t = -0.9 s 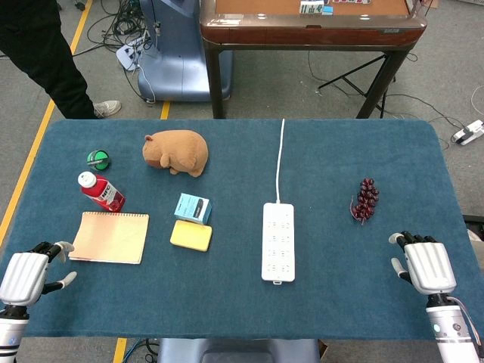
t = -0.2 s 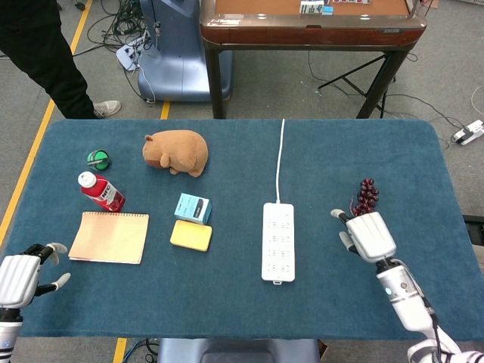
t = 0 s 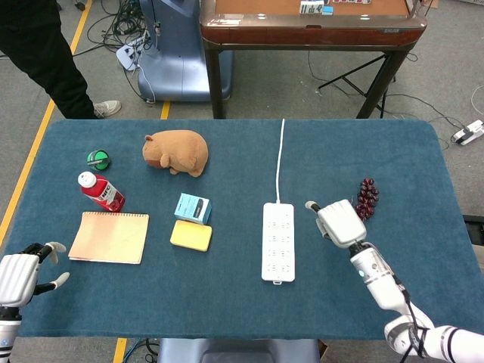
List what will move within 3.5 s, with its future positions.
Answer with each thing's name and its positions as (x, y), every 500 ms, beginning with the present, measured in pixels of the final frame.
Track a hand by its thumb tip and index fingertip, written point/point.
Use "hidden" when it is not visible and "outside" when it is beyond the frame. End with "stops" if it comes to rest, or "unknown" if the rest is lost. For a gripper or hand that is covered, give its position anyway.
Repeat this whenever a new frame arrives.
left hand: (69, 273)/(66, 250) (62, 271)/(57, 249) (60, 271)/(57, 249) (60, 271)/(56, 249) (60, 271)/(56, 249) (61, 271)/(57, 249) (62, 271)/(58, 249) (66, 273)/(63, 250)
right hand: (318, 220)/(308, 207) (295, 219)/(284, 202) (288, 222)/(279, 207) (287, 224)/(278, 210) (287, 225)/(279, 212) (287, 227)/(280, 215) (292, 225)/(282, 210) (335, 234)/(325, 217)

